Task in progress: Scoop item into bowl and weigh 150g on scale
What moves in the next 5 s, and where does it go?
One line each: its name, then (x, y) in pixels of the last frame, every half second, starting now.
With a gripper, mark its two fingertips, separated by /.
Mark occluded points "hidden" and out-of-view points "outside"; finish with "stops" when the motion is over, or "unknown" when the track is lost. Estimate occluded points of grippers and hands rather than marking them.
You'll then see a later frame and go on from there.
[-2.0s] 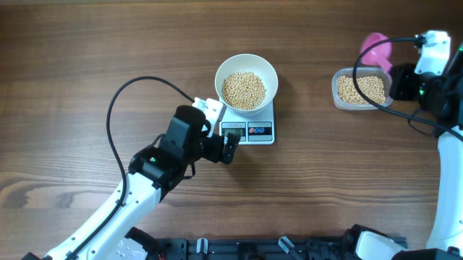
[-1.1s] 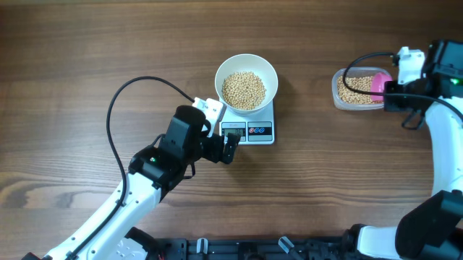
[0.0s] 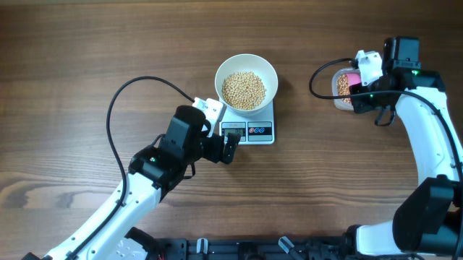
pink scoop: (356, 84) (358, 88) (359, 87) (364, 86) (374, 83) (381, 74) (364, 63) (328, 66) (293, 70) (257, 74) (252, 68)
robot's right gripper: (357, 98)/(357, 98) (365, 98)/(365, 98) (370, 96)/(370, 96) (378, 97)/(378, 97) (393, 97)/(393, 97) (402, 92)/(402, 92) (385, 85)/(385, 85) (319, 79)/(319, 79) (289, 86)/(289, 86) (277, 82)/(277, 82) (267, 79)/(267, 79)

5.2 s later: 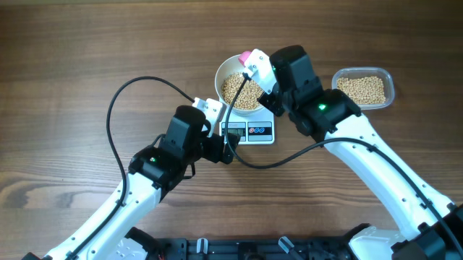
pink scoop: (250, 66) (246, 74) (242, 82) (291, 45) (365, 53) (368, 59) (370, 65) (375, 71) (384, 79) (383, 85) (375, 83)
robot's right gripper: (268, 78)/(268, 78) (259, 81)/(259, 81) (261, 90)/(261, 90) (317, 61)/(317, 61) (388, 71)/(388, 71) (393, 77)/(393, 77) (394, 75)/(394, 75) (394, 85)/(394, 85) (400, 90)/(400, 90) (396, 95)/(396, 95) (382, 97)/(382, 97)

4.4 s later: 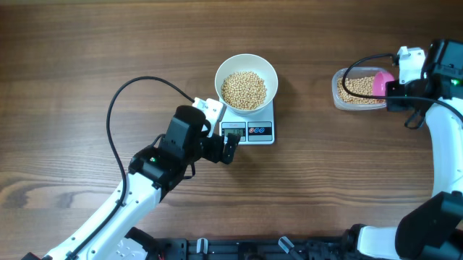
pink scoop: (384, 86) (376, 83) (368, 84) (359, 88) (353, 89) (356, 88) (362, 87) (373, 85) (378, 80) (372, 70) (328, 64)
robot's right gripper: (396, 94)/(396, 94) (384, 97)/(384, 97) (377, 102)/(377, 102) (363, 102)/(363, 102) (355, 102)/(355, 101) (365, 99)/(365, 99) (377, 99)/(377, 99) (389, 100)/(390, 101) (403, 98)/(403, 99) (397, 91)/(397, 91) (353, 84)/(353, 84)

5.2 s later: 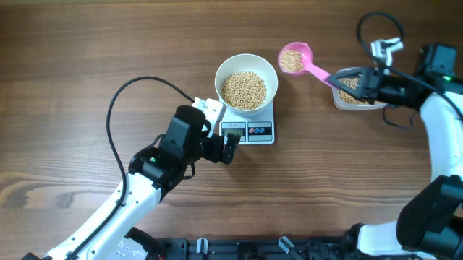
pink scoop: (302, 62) (271, 76) (251, 78) (252, 70) (254, 71) (255, 74) (255, 78) (259, 79) (262, 78) (255, 78) (251, 77)
robot's right gripper: (330, 78)/(330, 78) (284, 85)/(284, 85) (271, 87)/(271, 87) (269, 78)/(269, 78) (272, 84)/(272, 83) (272, 84)/(272, 84) (273, 87)/(273, 87) (278, 87)/(278, 87) (279, 86)/(280, 86) (282, 83)/(283, 83) (273, 85)/(273, 85)

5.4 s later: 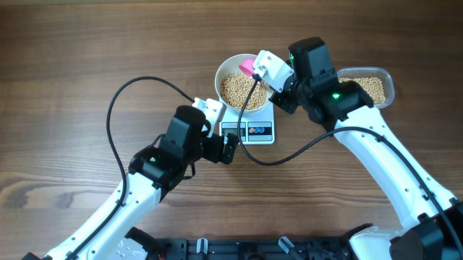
pink scoop: (252, 72) (250, 63) (251, 65) (255, 50) (270, 46) (349, 48) (370, 78) (364, 82) (358, 86) (357, 87) (359, 84)
robot's right gripper: (273, 80)/(274, 79) (272, 73)/(272, 73) (273, 75)/(273, 75) (269, 66)/(269, 66) (277, 65)/(277, 65) (384, 76)/(384, 76) (386, 92)/(386, 92) (369, 97)/(369, 97) (363, 97)/(363, 97) (366, 99)/(366, 99) (377, 99)/(377, 99)

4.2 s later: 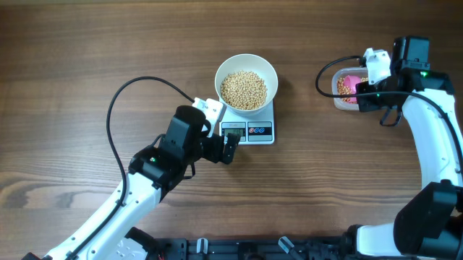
pink scoop: (355, 88) (358, 85) (361, 83) (363, 80) (333, 64) (276, 55) (262, 62) (268, 58) (265, 61) (260, 67) (258, 69)
robot's right gripper: (363, 97)/(363, 97) (367, 100)/(367, 100) (382, 99)/(382, 99) (383, 92)/(383, 92) (356, 80)/(356, 80) (303, 69)/(303, 69) (284, 75)/(284, 75) (289, 72)/(290, 72) (289, 72)/(289, 72) (283, 78)/(283, 78) (281, 78)/(282, 78)

